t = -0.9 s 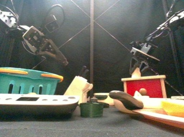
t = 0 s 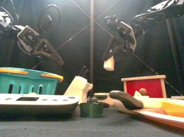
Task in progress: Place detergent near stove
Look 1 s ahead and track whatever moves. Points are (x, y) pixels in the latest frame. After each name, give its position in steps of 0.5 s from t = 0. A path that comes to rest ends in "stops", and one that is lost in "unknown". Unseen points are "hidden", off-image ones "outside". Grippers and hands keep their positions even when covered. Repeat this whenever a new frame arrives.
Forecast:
small white detergent bottle: (109, 62) (92, 86) (87, 94)
robot's right gripper: (109, 55) (91, 77) (87, 85)

